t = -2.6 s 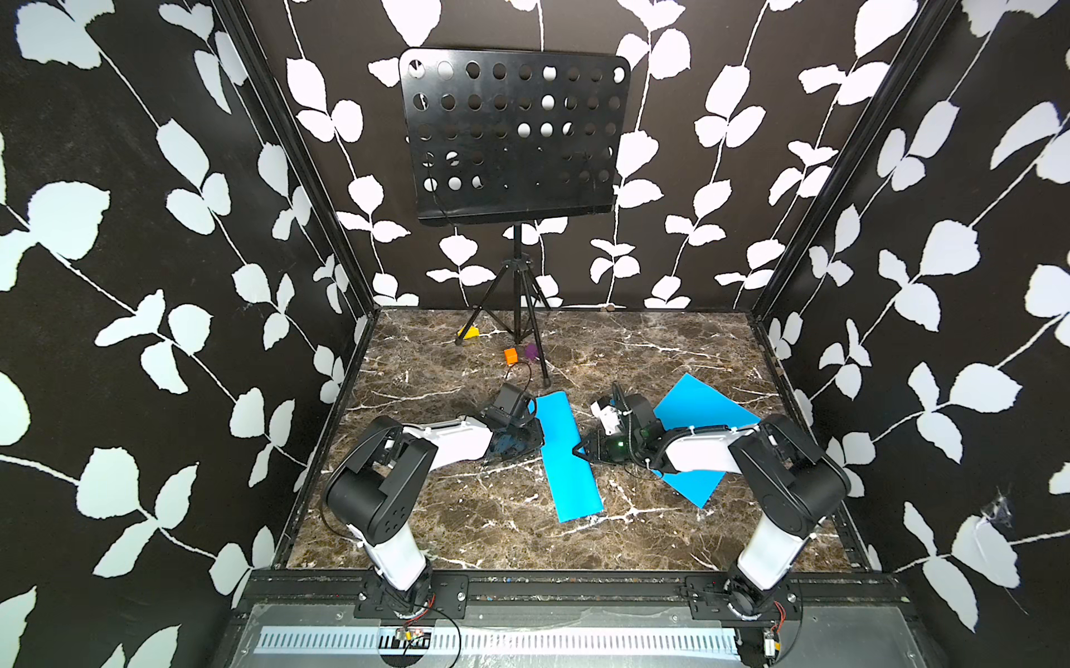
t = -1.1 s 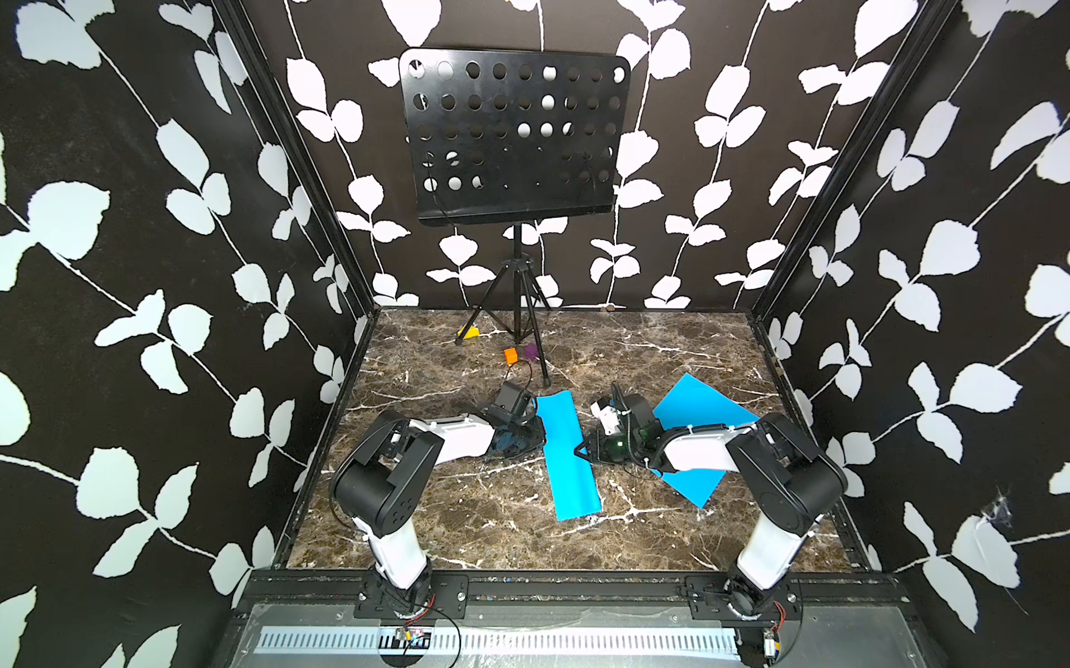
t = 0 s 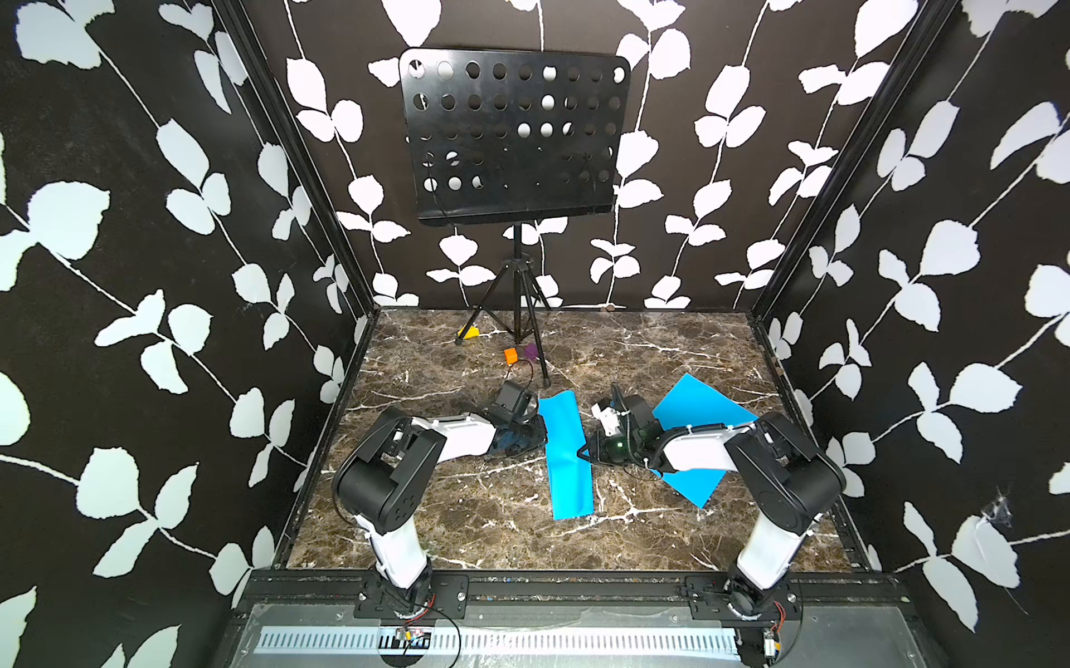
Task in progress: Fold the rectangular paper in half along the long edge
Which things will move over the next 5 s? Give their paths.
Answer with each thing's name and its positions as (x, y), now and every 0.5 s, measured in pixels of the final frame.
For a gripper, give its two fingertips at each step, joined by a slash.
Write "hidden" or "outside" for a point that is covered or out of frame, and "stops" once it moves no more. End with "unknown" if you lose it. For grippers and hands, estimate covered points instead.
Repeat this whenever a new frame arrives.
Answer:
robot's left gripper: (545, 442)/(545, 442) (546, 441)/(546, 441) (546, 440)/(546, 440) (540, 438)/(557, 431) (535, 447)/(544, 443) (562, 449)/(567, 448) (556, 456)/(558, 456) stops
robot's right gripper: (578, 455)/(578, 455) (574, 453)/(582, 455) (580, 458)/(582, 458) (581, 458)/(582, 458) (580, 457)/(582, 458) (579, 457)/(582, 458) (579, 457)/(582, 458) (574, 454)/(582, 457) (574, 467)/(583, 470) (579, 472)/(583, 474) (573, 477)/(584, 483)

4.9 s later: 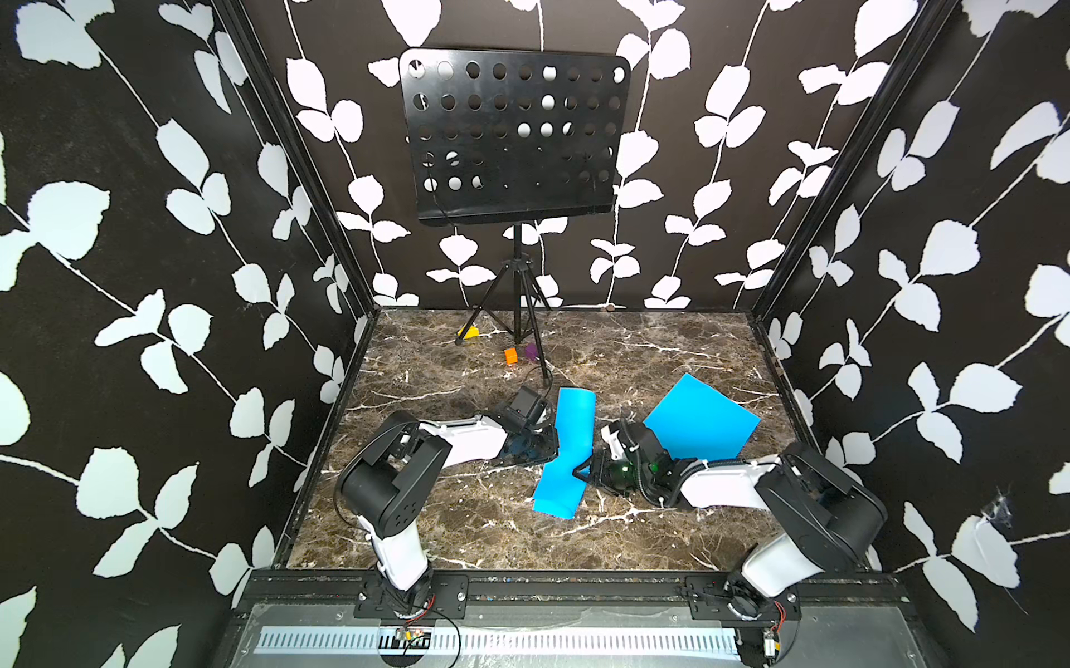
robot's right gripper: (573, 474)/(584, 480) (577, 484)/(579, 486) (573, 484)/(582, 491) (580, 489)/(585, 493) (579, 496)/(580, 497) (574, 495)/(583, 503) (579, 504)/(580, 505) (585, 470)/(598, 481) (577, 446)/(585, 452) (582, 440)/(589, 445) (591, 432)/(591, 432)

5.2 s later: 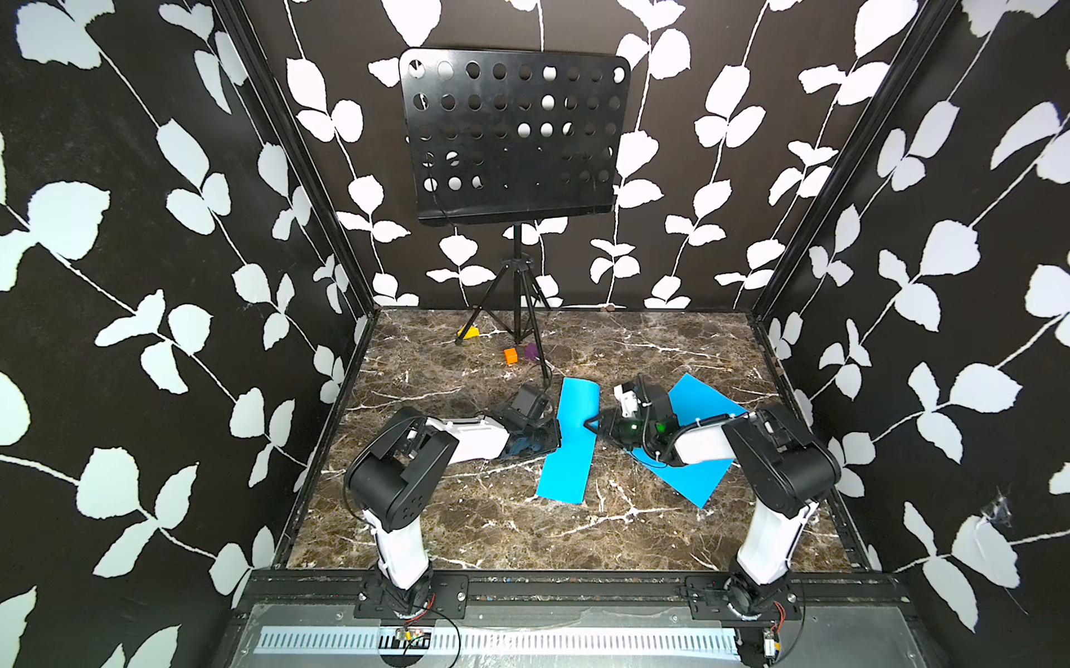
robot's right gripper: (585, 424)/(593, 430) (592, 420)/(593, 420) (592, 404)/(593, 405) (585, 391)/(592, 396) (584, 384)/(590, 389) (584, 382)/(589, 385) (585, 391)/(596, 398) (584, 397)/(585, 398) (588, 412)/(589, 412) (588, 423)/(589, 424) (585, 435)/(586, 435)

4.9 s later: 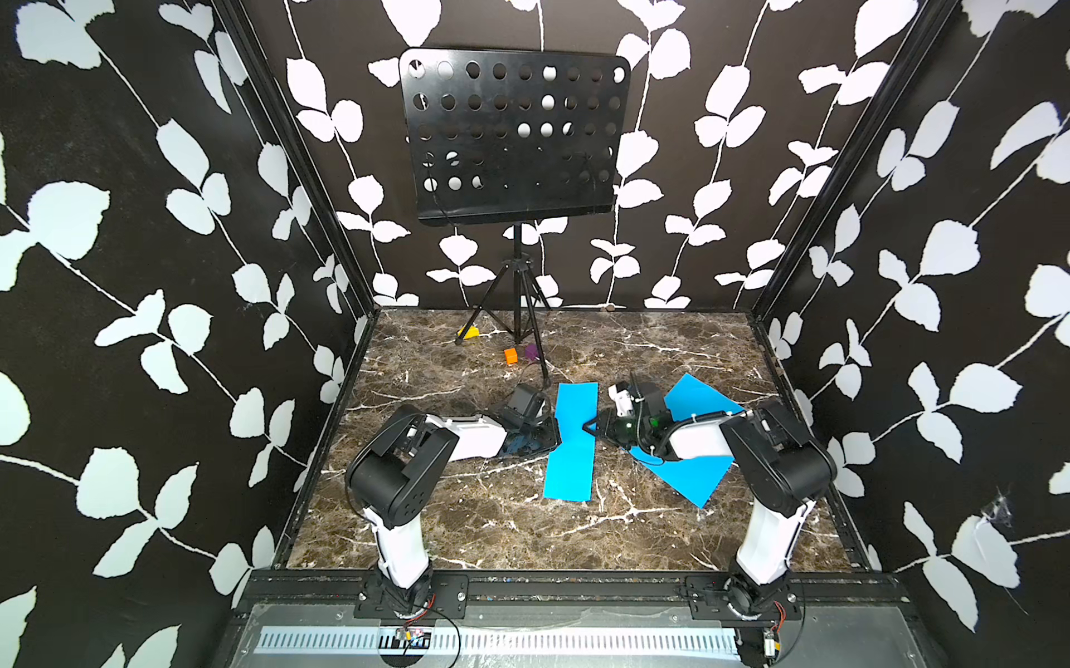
robot's left gripper: (558, 445)/(558, 445) (558, 445)/(558, 445) (557, 444)/(557, 444) (557, 444)/(557, 444) (557, 444)/(557, 444) (557, 444)/(557, 444) (556, 445)/(562, 443) (562, 436)/(577, 430) (556, 486)/(561, 484) stops
robot's right gripper: (582, 427)/(587, 431) (582, 437)/(589, 442) (579, 451)/(588, 457) (569, 467)/(578, 473) (562, 475)/(569, 480) (556, 481)/(563, 486) (576, 461)/(590, 468) (601, 433)/(614, 437) (585, 447)/(589, 448) (569, 474)/(571, 474) (585, 465)/(586, 465)

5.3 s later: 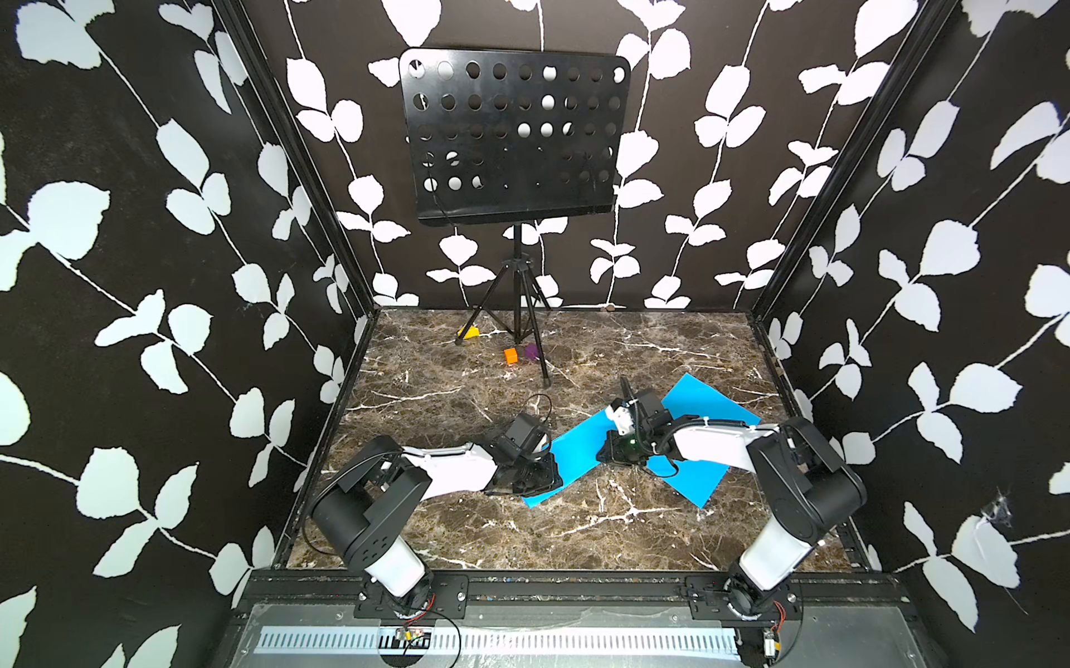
folded blue paper: (572, 454) (572, 454) (571, 455) (565, 458) (576, 445) (596, 434) (605, 443) (605, 439) (604, 429) stops
flat blue paper sheet: (692, 438) (695, 436) (716, 429) stops
robot's left gripper: (555, 486)/(559, 485) (555, 486)/(559, 485) (555, 486)/(559, 485) (544, 468)/(555, 466) (519, 468)/(536, 465) (520, 470)/(541, 467) (530, 467)/(552, 463) (523, 460)/(544, 456) (513, 461)/(534, 456) (522, 461)/(546, 456) (527, 459)/(551, 454)
robot's right gripper: (598, 458)/(599, 458) (627, 445)/(627, 445) (643, 434)/(644, 434) (569, 430)/(582, 429) (544, 447)/(552, 446) (591, 430)/(600, 433) (604, 414)/(627, 413) (589, 480)/(597, 478) (546, 454)/(554, 452) (606, 413)/(644, 409) (614, 425)/(650, 422)

